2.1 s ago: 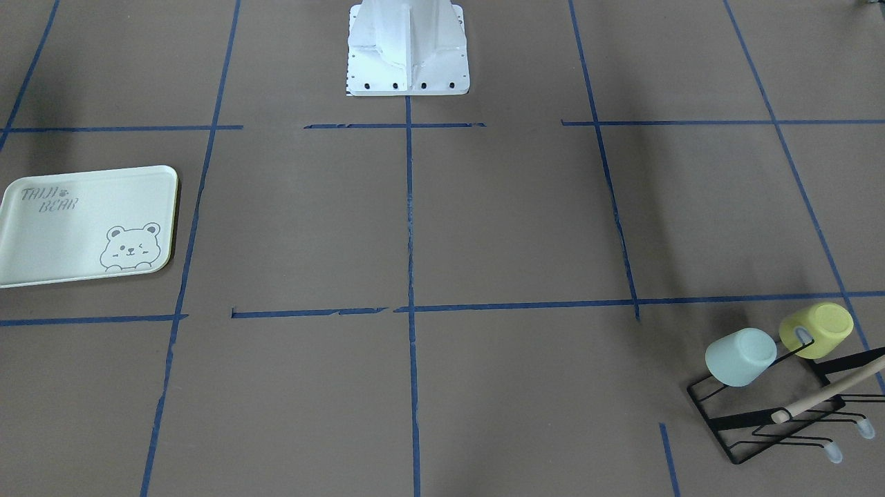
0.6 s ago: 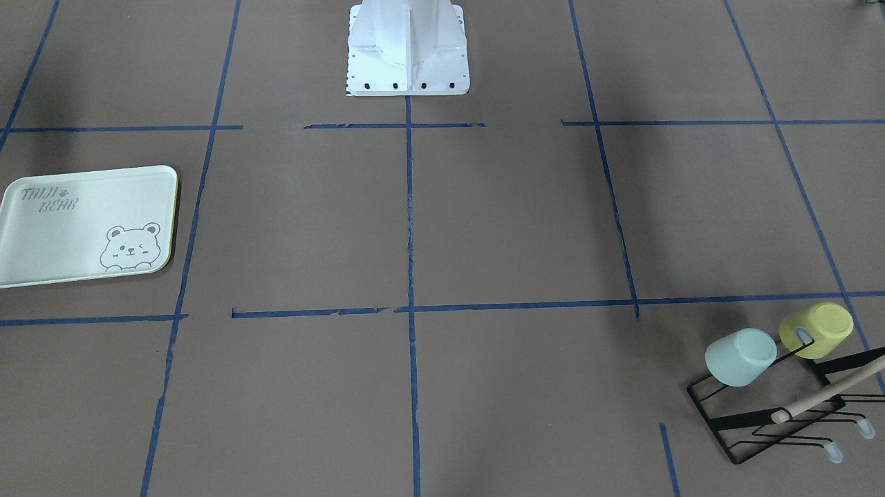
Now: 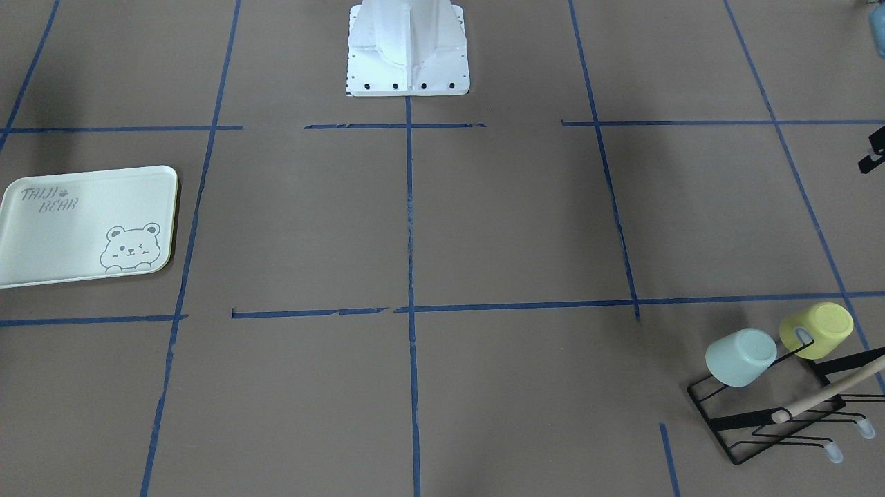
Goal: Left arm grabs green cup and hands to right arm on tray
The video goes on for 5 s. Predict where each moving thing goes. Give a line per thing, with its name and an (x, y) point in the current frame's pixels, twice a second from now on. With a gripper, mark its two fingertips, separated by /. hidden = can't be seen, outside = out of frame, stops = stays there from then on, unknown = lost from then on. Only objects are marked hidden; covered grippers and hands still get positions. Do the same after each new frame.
pale green cup: (741, 358) (741, 358) (741, 358) (741, 358) (741, 358) (741, 358) (742, 359) (747, 355) (767, 332) (699, 293) (614, 251)
robot's left gripper: outside/(864, 170) (843, 236)/(787, 228) (787, 306)/(728, 309) (788, 319)/(731, 329) (784, 326)/(727, 338) (781, 340)/(724, 351) (772, 345)/(717, 355) (769, 349)/(729, 356) (795, 322)/(751, 330) (793, 275)/(746, 283) (674, 236)/(634, 237)
robot's right gripper: outside outside outside outside outside outside outside outside outside outside (17, 166)/outside

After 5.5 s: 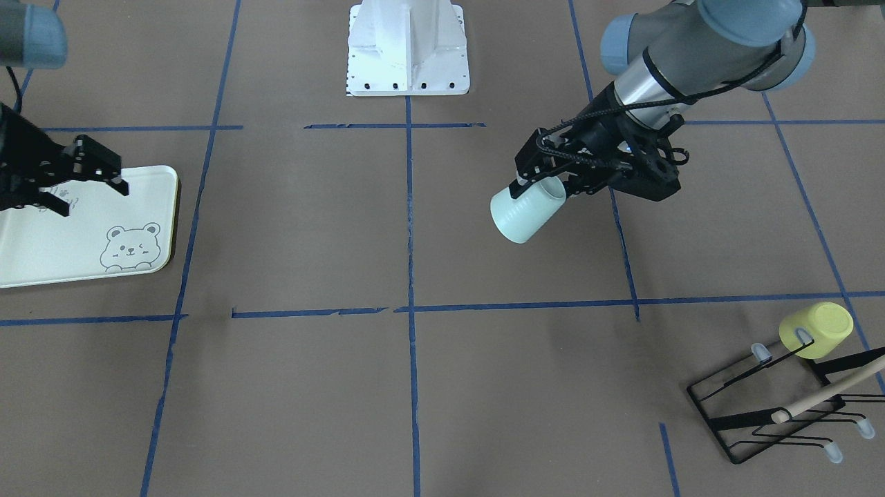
pale green cup: (528, 208) (471, 189) (428, 167) (416, 139) (404, 111) (395, 98) (388, 89) (383, 83) (378, 77) (374, 73) (370, 71)
robot's left gripper: (551, 203)/(516, 195) (486, 181)/(458, 165) (439, 169)/(421, 147) (418, 139)/(411, 111) (408, 116)/(404, 89) (399, 106)/(395, 79) (392, 95)/(388, 70) (386, 87)/(383, 62) (381, 83)/(378, 58) (381, 82)/(378, 57) (388, 84)/(384, 48)
robot's right gripper: (121, 190)/(65, 210) (250, 145)/(199, 166) (315, 105)/(275, 132) (318, 79)/(300, 112) (329, 58)/(332, 92) (348, 43)/(351, 74) (353, 41)/(356, 71) (358, 38)/(360, 67) (366, 44)/(366, 56) (365, 49)/(365, 52) (360, 46)/(361, 49)

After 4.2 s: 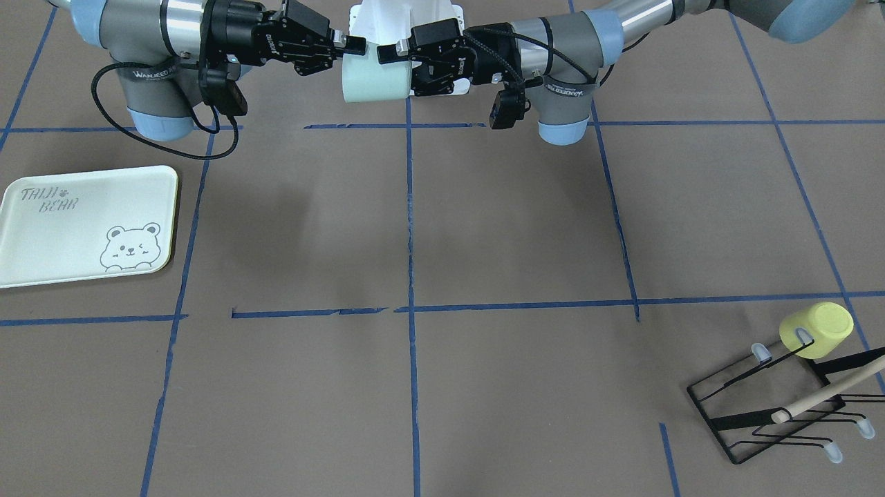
pale green cup: (376, 75) (372, 72) (339, 88) (240, 147) (145, 202) (111, 208) (77, 215) (54, 211) (41, 197) (48, 202) (60, 212)
robot's left gripper: (381, 82)/(377, 57) (383, 83)/(380, 54) (389, 84)/(385, 48) (392, 96)/(389, 61) (412, 162)/(399, 140) (447, 208)/(415, 198) (481, 223)/(443, 222) (493, 230)/(455, 231) stops
robot's right gripper: (366, 48)/(366, 52) (364, 49)/(364, 51) (352, 47)/(352, 49) (269, 108)/(269, 109) (143, 183)/(142, 183) (91, 207)/(90, 207) (78, 211)/(77, 211) (70, 205)/(68, 205) (55, 184)/(53, 184) (79, 181)/(76, 181) (71, 200)/(69, 200)

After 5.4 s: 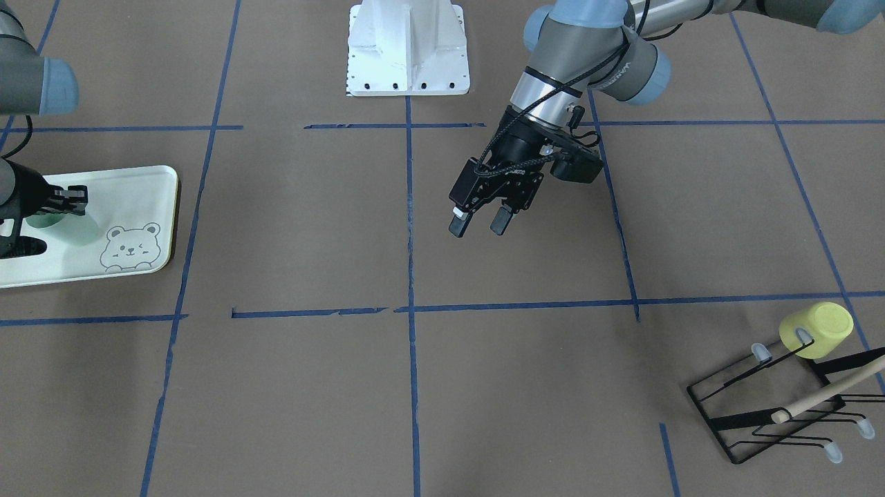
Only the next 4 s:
robot's left gripper: (494, 233)/(456, 234) (494, 233)/(456, 234) (496, 231)/(458, 232) (566, 219)/(514, 222) (743, 215)/(677, 214) outside/(857, 163) outside outside outside/(884, 113)
robot's right gripper: (80, 209)/(77, 209) (96, 208)/(73, 211) (87, 192)/(28, 200) (18, 176)/outside outside outside outside outside outside

